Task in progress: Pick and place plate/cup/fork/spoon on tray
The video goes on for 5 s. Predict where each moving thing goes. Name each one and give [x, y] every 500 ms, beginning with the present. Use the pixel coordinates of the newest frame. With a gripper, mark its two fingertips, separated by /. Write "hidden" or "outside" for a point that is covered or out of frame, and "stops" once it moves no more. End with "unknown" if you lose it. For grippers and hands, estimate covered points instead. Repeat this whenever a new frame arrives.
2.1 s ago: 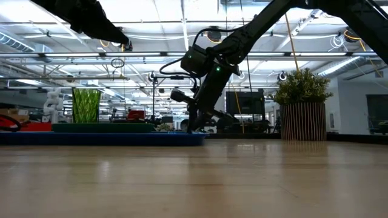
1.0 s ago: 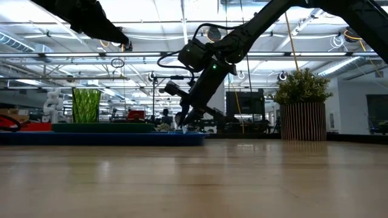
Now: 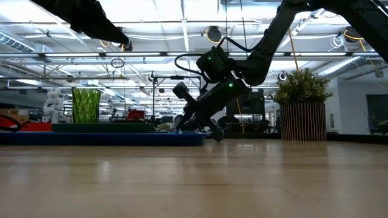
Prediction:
robot's right gripper: [178, 129]/[178, 129] [179, 129]/[179, 129] [180, 130]/[180, 131] [180, 132]/[182, 133] [183, 132]/[187, 135] [187, 130]/[191, 133] [171, 96]/[174, 100] [169, 88]/[172, 90] [180, 106]/[180, 106] [181, 114]/[181, 114] [178, 126]/[178, 126]

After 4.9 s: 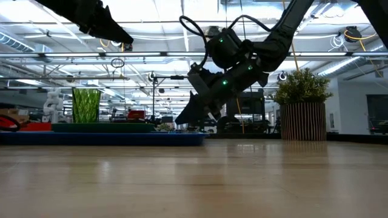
robot's right gripper: [177, 122]/[177, 122] [179, 132]/[179, 132] [180, 134]/[180, 134] [178, 138]/[178, 138] [180, 142]/[180, 142] [182, 145]/[182, 145] [183, 146]/[183, 146] [185, 143]/[185, 143] stops

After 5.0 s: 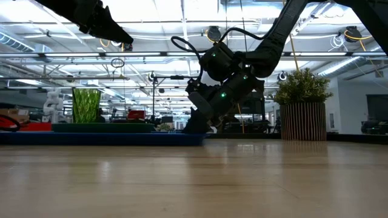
robot's left gripper: [133, 42]/[134, 42] [133, 42]/[134, 42] [133, 42]/[133, 42] [134, 43]/[134, 43] [133, 41]/[133, 41] [127, 24]/[127, 24] [116, 51]/[116, 51] [113, 55]/[113, 55] [112, 53]/[112, 53] [103, 50]/[103, 50] [91, 56]/[91, 56]
robot's right gripper: [184, 141]/[184, 141] [181, 119]/[181, 119] [183, 95]/[183, 95] [208, 56]/[208, 56] [241, 43]/[241, 43] [262, 62]/[262, 62] [268, 70]/[268, 70] [270, 75]/[270, 75] [271, 75]/[271, 75] [272, 71]/[272, 71] [272, 71]/[272, 71]

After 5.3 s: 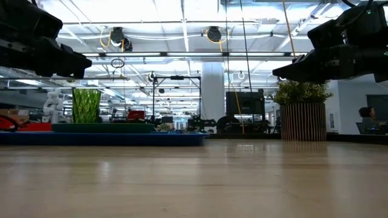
robot's left gripper: [89, 64]/[89, 64] [90, 56]/[90, 56] [92, 55]/[91, 55] [95, 57]/[94, 57] [97, 58]/[96, 58] [97, 58]/[97, 58] [96, 57]/[96, 57] [96, 57]/[96, 57] [97, 55]/[97, 55] stops
robot's right gripper: [272, 71]/[272, 71] [275, 61]/[275, 61] [279, 61]/[279, 61] [286, 50]/[286, 50] [292, 50]/[292, 50] [305, 35]/[305, 35] [315, 30]/[315, 30] [317, 36]/[317, 36] [312, 45]/[312, 45] [307, 57]/[307, 57] [302, 68]/[302, 68]

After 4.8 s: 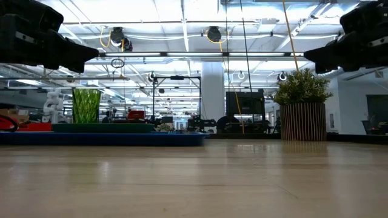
robot's left gripper: [97, 54]/[97, 54] [97, 54]/[97, 54] [97, 54]/[97, 54] [97, 54]/[97, 54] [97, 55]/[97, 54] [96, 56]/[96, 56] [95, 63]/[95, 63] [90, 43]/[90, 42] [87, 49]/[87, 49] stops

